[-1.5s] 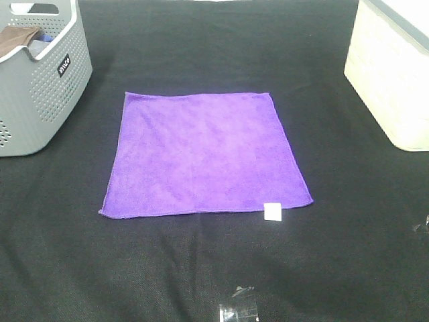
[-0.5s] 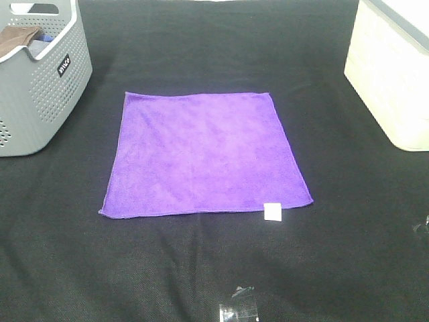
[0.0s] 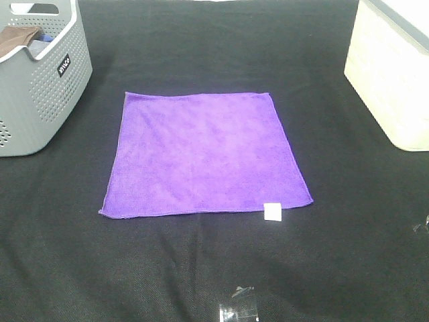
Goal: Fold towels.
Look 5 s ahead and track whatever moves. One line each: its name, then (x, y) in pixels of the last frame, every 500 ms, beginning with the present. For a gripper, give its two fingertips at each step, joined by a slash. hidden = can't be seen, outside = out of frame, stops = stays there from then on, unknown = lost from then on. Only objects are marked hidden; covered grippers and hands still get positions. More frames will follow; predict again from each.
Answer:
left gripper: outside outside outside outside outside outside outside outside (76, 188)/(128, 176) (80, 190)/(131, 177) (102, 192)/(152, 179)

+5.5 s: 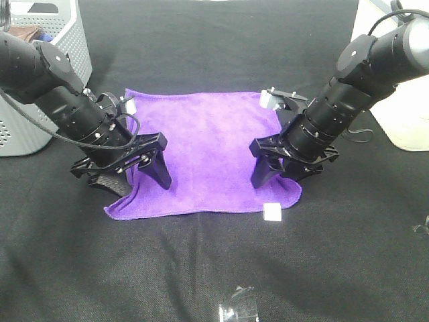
purple towel: (204, 155) (205, 154) (203, 146) (200, 130) (200, 121) (200, 111) (200, 114) (200, 114) (201, 114) (203, 114) (205, 114)
left gripper: (127, 194)/(168, 187) (138, 192)/(151, 192) (133, 172)/(139, 172) (133, 137)/(139, 137) (138, 118)/(144, 118) (142, 99)/(149, 99) (139, 100)/(149, 99) (117, 105)/(150, 100) (108, 122)/(140, 114) (120, 120)/(153, 115) (132, 118)/(166, 116)
right gripper: (255, 187)/(287, 180) (271, 189)/(279, 187) (271, 164)/(277, 163) (267, 123)/(273, 123) (265, 107)/(271, 106) (263, 90)/(268, 90) (264, 104)/(273, 103) (261, 97)/(286, 99) (263, 91)/(290, 93) (264, 92)/(291, 95) (265, 94)/(292, 97)

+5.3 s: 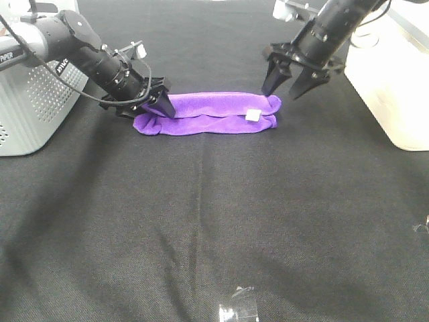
purple towel: (206, 114) (205, 112) (200, 109) (207, 108) (221, 109) (228, 110) (231, 112) (235, 113) stops
left gripper: (139, 117)/(172, 116) (153, 106)/(165, 107) (156, 89)/(164, 89) (185, 84)/(190, 82) (231, 86)/(236, 83) (210, 77)/(224, 76) (166, 64)/(191, 66) (124, 52)/(160, 56) outside outside outside
right gripper: (265, 95)/(293, 98) (274, 70)/(303, 73) (279, 45)/(311, 50) outside outside outside outside outside outside outside outside

